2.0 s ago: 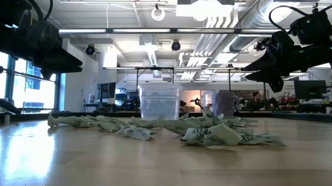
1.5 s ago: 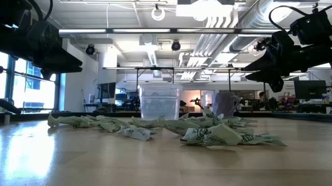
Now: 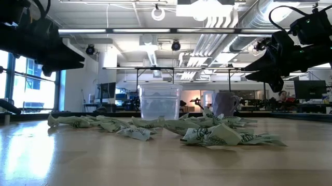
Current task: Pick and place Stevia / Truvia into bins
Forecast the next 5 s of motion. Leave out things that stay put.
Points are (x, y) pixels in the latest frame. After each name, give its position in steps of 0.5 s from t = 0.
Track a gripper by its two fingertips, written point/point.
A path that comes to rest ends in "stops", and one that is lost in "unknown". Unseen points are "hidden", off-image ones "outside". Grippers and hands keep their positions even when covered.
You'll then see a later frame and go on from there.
green sweetener packet: (93, 119) (93, 119) (93, 119) (93, 119) (93, 119) (93, 119) (93, 119) (94, 118) (96, 117) (134, 77) (164, 75)
robot's left gripper: (83, 65)/(84, 59) (83, 66)/(84, 56) (83, 65)/(86, 55) (83, 66)/(86, 54) (86, 71)/(89, 60) (82, 96)/(83, 93) (92, 107)/(90, 107) (87, 113)/(82, 112) (88, 122)/(87, 122) (127, 82)/(127, 82) (157, 83)/(157, 83)
robot's right gripper: (245, 70)/(245, 77) (245, 70)/(245, 77) (245, 71)/(245, 77) (248, 34)/(247, 43) (235, 74)/(241, 78) (245, 77)/(251, 80) (255, 80)/(259, 81) (256, 80)/(260, 81) (256, 80)/(260, 81) (256, 81)/(260, 81) (260, 81)/(262, 81)

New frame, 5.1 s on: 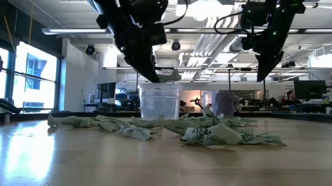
green sweetener packet: (169, 77) (165, 116) stops
green sweetener packet: (245, 121) (245, 121) (245, 121) (237, 116) (204, 94) (168, 82) (163, 102) (160, 114) stops
green sweetener packet: (105, 118) (105, 118) (105, 118) (105, 118) (105, 118) (105, 118) (105, 118) (107, 117) (111, 114) (124, 113) (142, 112)
robot's left gripper: (159, 84)/(158, 83) (145, 84)/(145, 83) (118, 66)/(117, 64) (100, 71)/(99, 69) (89, 80)/(89, 77) (85, 92)/(84, 90) (98, 96)/(96, 94) (98, 107)/(94, 105) (103, 123)/(100, 124) (149, 63)/(149, 63) (159, 83)/(158, 80)
robot's right gripper: (259, 81)/(261, 81) (247, 76)/(248, 78) (245, 98)/(242, 100) (242, 125)/(243, 126) (191, 70)/(191, 71) (164, 76)/(164, 77) (187, 77)/(186, 79) (229, 81)/(228, 81) (234, 88)/(233, 86) (230, 69)/(233, 69) (235, 72)/(236, 71)

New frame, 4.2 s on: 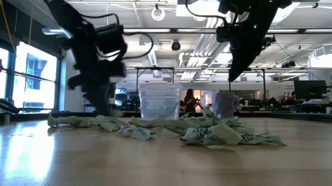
clear plastic tub: (160, 103) (160, 103) (160, 103) (161, 103) (164, 103) stops
green sweetener packet: (165, 116) (165, 116) (165, 116) (166, 116) (169, 116) stops
green sweetener packet: (160, 114) (160, 114) (160, 114) (160, 114) (164, 114) stops
green sweetener packet: (113, 113) (131, 112) (149, 112) (165, 111) (168, 111) stops
green sweetener packet: (135, 121) (135, 121) (135, 121) (135, 121) (135, 121) (137, 109) (149, 79) (165, 77) (165, 107) stops
green sweetener packet: (218, 119) (218, 119) (218, 119) (218, 119) (218, 119) (218, 119) (218, 119) (218, 119) (218, 118) (218, 115) (217, 112)
robot's left gripper: (113, 115)/(112, 115) (154, 73)/(154, 73) (152, 75)/(152, 70) (130, 104)/(136, 99) (132, 120)/(139, 119) (132, 126)/(135, 126) (147, 81)/(147, 81) (166, 77)/(166, 75) (154, 63)/(156, 54) (132, 46)/(135, 40) (116, 53)/(119, 49)
robot's right gripper: (230, 80)/(232, 80) (233, 71)/(235, 71) (236, 73)/(237, 71) (241, 75)/(241, 72) (243, 77)/(244, 74) (243, 77)/(244, 74) (240, 76)/(242, 73) (231, 79)/(230, 79) (227, 93)/(218, 91) (219, 121)/(208, 116) (216, 107)/(215, 107)

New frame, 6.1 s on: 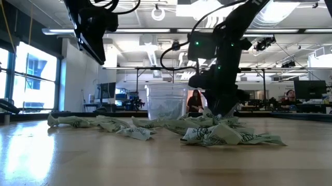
clear plastic tub: (167, 103) (167, 103) (167, 103) (161, 103) (151, 104) (144, 104) stops
green sweetener packet: (172, 116) (172, 116) (172, 116) (166, 116) (156, 116) (148, 116) stops
green sweetener packet: (167, 114) (167, 114) (167, 114) (161, 114) (151, 114) (143, 115) stops
green sweetener packet: (171, 111) (171, 111) (171, 111) (165, 111) (155, 112) (147, 112) stops
green sweetener packet: (165, 108) (165, 108) (165, 108) (159, 109) (148, 110) (140, 110) stops
green sweetener packet: (224, 115) (199, 87) (177, 94) (161, 107) (149, 107) (139, 107) stops
green sweetener packet: (191, 118) (191, 118) (191, 118) (191, 118) (191, 118) (190, 116) (186, 103) (182, 89) (172, 89) (159, 98) (145, 107)
robot's left gripper: (103, 64)/(105, 61) (102, 63)/(103, 59) (96, 66)/(97, 60) (96, 66)/(97, 60) (95, 66)/(96, 60) (89, 69)/(89, 64) (88, 70)/(88, 66) (88, 70)/(88, 66) (86, 67)/(86, 63) (83, 74)/(83, 69) (79, 94)/(81, 91)
robot's right gripper: (213, 124)/(218, 125) (188, 78)/(188, 79) (169, 74)/(169, 76) (202, 88)/(200, 89) (190, 102)/(188, 105) (199, 108)/(201, 108) (200, 117)/(205, 117) (198, 112)/(198, 112) (156, 71)/(156, 71) (152, 76)/(154, 80) (197, 80)/(196, 82)

